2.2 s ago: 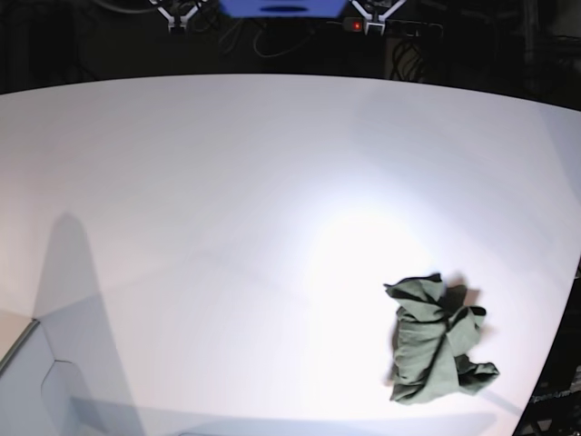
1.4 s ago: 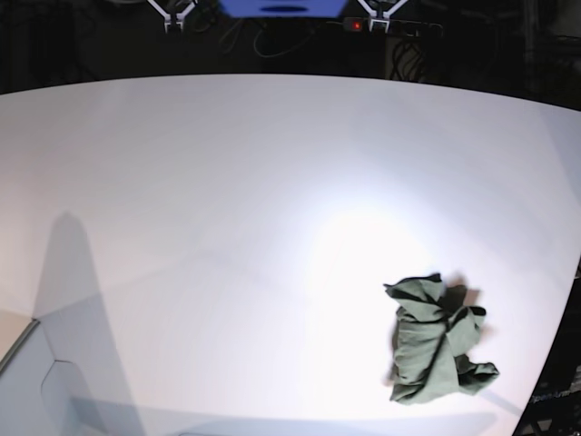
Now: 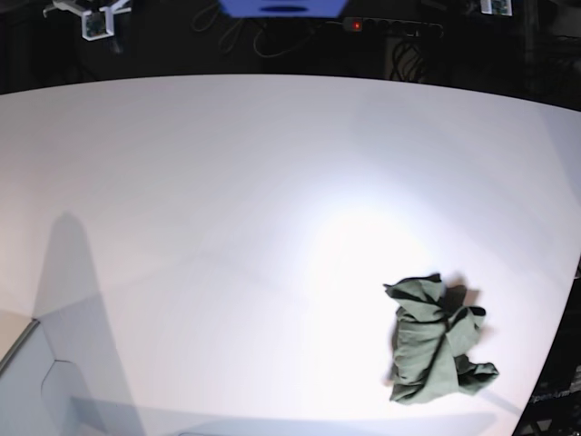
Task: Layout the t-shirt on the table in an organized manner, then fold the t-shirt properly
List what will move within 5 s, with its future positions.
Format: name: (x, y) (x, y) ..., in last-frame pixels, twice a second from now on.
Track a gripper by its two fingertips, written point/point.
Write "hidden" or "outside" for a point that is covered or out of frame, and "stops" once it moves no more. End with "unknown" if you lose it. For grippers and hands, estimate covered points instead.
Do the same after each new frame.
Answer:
green t-shirt: (435, 341) (435, 341) (435, 341) (435, 341) (435, 341) (435, 341) (435, 341) (434, 343) (414, 332) (363, 299) (342, 286)
robot's left gripper: (463, 11)/(463, 11) (487, 46)/(487, 46) (490, 64)/(470, 69) (507, 227)/(486, 234) (490, 308)/(453, 326) (471, 303)/(435, 317) (471, 318)/(435, 333) (455, 335)/(453, 336) outside (231, 347)/(230, 347) (229, 278)/(190, 259)
robot's right gripper: (118, 48)/(118, 48) (129, 120)/(127, 120) (230, 150)/(195, 162) (205, 159)/(171, 169) (197, 162)/(162, 169) (177, 162)/(142, 168) (172, 155)/(139, 161) (162, 152)/(130, 156) (162, 157)/(129, 161) (131, 169)/(99, 170) (123, 166)/(92, 166)

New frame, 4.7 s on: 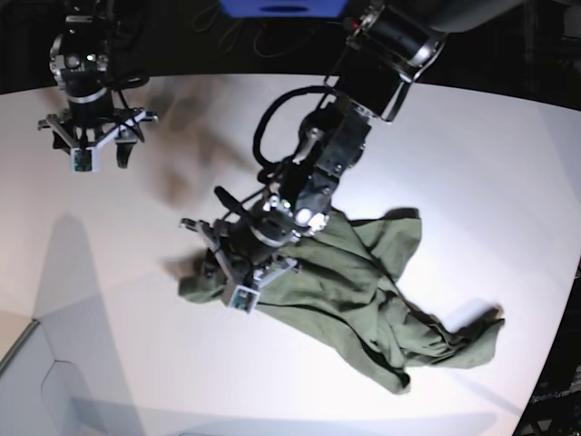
green t-shirt: (343, 286) (341, 286) (340, 286) (349, 274) (373, 242) (398, 211) (398, 207) (359, 206) (317, 196) (287, 182) (284, 180)
robot's left gripper: (216, 281)/(206, 277) (323, 270)/(279, 258) (413, 238)/(377, 243) (412, 231)/(409, 232) (513, 187)/(512, 187) (517, 159)/(516, 159) (511, 142)/(510, 142) (509, 135)/(509, 136) (498, 151)/(497, 151) (477, 160)/(476, 161) (479, 146)/(458, 155)
robot's right gripper: (123, 167)/(91, 167) (124, 167)/(92, 167) (126, 165)/(94, 166) (125, 166)/(94, 166) (192, 211)/(160, 220) (291, 211)/(262, 227) (298, 223)/(271, 238) (189, 224)/(188, 224) (86, 179)/(85, 178) (76, 156)/(75, 155) (67, 161)/(48, 154)

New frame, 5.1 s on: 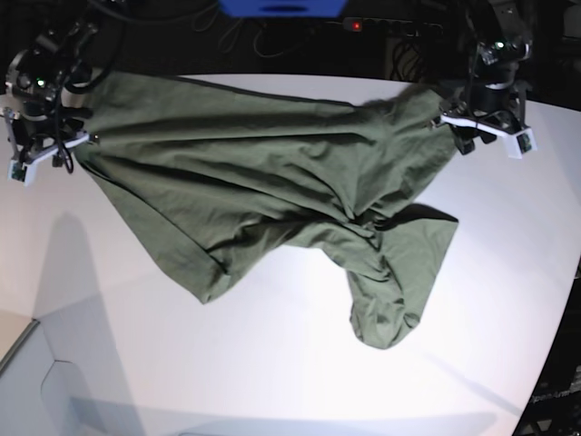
green t-shirt: (283, 180) (283, 180) (283, 180) (283, 179) (272, 191) (269, 196) (269, 198) (269, 198) (290, 202) (356, 199) (357, 202)
robot's left gripper: (480, 146)/(461, 154) (471, 235)/(453, 246) (443, 220)/(427, 231) (417, 240)/(416, 241) (286, 420)/(284, 420) (269, 417)/(224, 414) (411, 296)/(372, 301) (426, 197)/(396, 202) (470, 198)/(468, 199) (536, 181)/(535, 182) (550, 169)/(537, 181)
robot's right gripper: (61, 164)/(42, 157) (67, 171)/(48, 164) (67, 166)/(48, 160) (67, 169)/(48, 162) (52, 168)/(33, 163) (60, 151)/(41, 146) (63, 153)/(45, 148) (62, 162)/(43, 156) (57, 164)/(38, 158) (78, 176)/(59, 172) (111, 179)/(90, 179)

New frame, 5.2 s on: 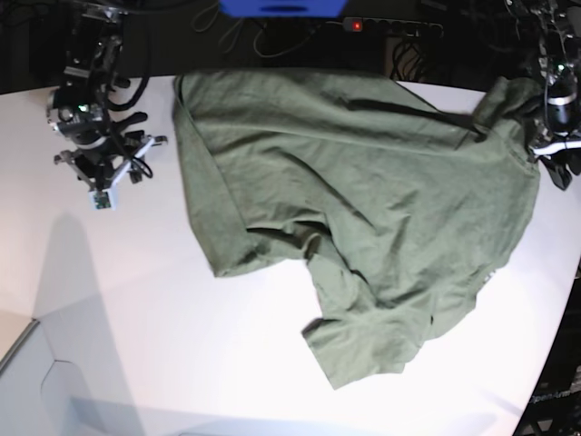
green t-shirt: (358, 203) (358, 203) (353, 202) (293, 210) (254, 216) (254, 216) (254, 216) (254, 217) (252, 223) (248, 242) (241, 289)
robot's left gripper: (573, 179)/(561, 191) (538, 163)/(524, 175) (538, 166)/(525, 178) (541, 191)/(527, 203) (463, 200)/(446, 208) (451, 145)/(420, 152) (409, 138)/(399, 139) (401, 166)/(400, 166) (429, 186)/(427, 186) (446, 294)/(444, 294) (446, 408)/(443, 408)
robot's right gripper: (139, 181)/(118, 184) (201, 215)/(179, 224) (211, 225)/(195, 230) (100, 281)/(99, 281) (102, 285)/(91, 282) (76, 280)/(46, 275) (99, 184)/(61, 184) (127, 108)/(96, 119) (134, 113)/(119, 118) (96, 197)/(94, 197) (65, 331)/(63, 331)

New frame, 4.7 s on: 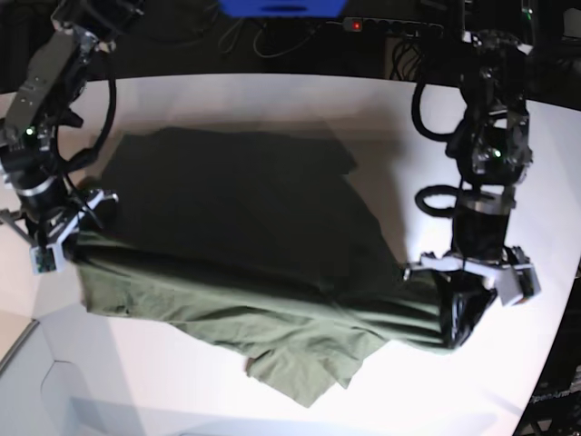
green t-shirt: (247, 253) (238, 313) (249, 327) (261, 341) (266, 339) (270, 333) (274, 327) (274, 327) (274, 327) (295, 310) (321, 288)
robot's left gripper: (452, 340)/(450, 340) outside outside outside outside (447, 403)/(425, 417) (410, 273)/(387, 280) (418, 248)/(397, 257) (392, 261)/(372, 267) (409, 266)/(407, 267) (511, 295)/(510, 296)
robot's right gripper: (70, 249)/(69, 250) (52, 388)/(50, 388) outside outside outside (128, 379)/(88, 382) (128, 305)/(88, 312) (132, 279)/(92, 287) (120, 274)/(80, 281) (114, 272)/(75, 279) (155, 250)/(118, 256)

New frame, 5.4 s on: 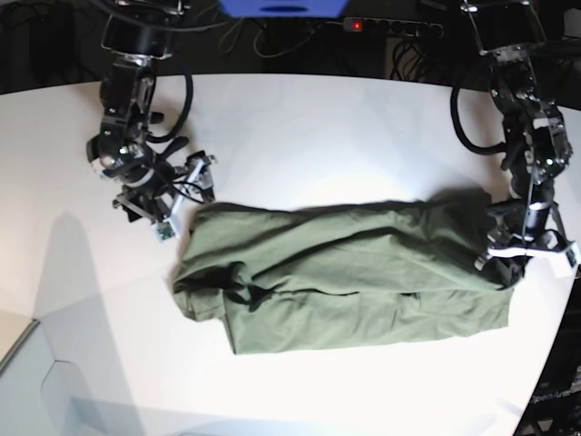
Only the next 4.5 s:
green t-shirt: (341, 271) (341, 271) (365, 282) (372, 287) (374, 287) (376, 287) (374, 283) (357, 251) (343, 230) (329, 245)
robot's left gripper: (507, 285)/(506, 286) (506, 280)/(504, 281) (505, 277)/(504, 278) (505, 281)/(504, 282) (503, 272)/(501, 273) (502, 268)/(501, 269) (509, 258)/(508, 260) (547, 229)/(546, 230) (510, 156)/(508, 157) (519, 267)/(518, 269)
robot's right gripper: (209, 203)/(172, 217) (224, 226)/(194, 236) (194, 318)/(192, 319) (252, 340)/(231, 351) (209, 321)/(178, 334) (225, 309)/(195, 321) (208, 318)/(207, 318) (123, 301)/(121, 302) (93, 216)/(92, 216) (91, 228)/(89, 228)

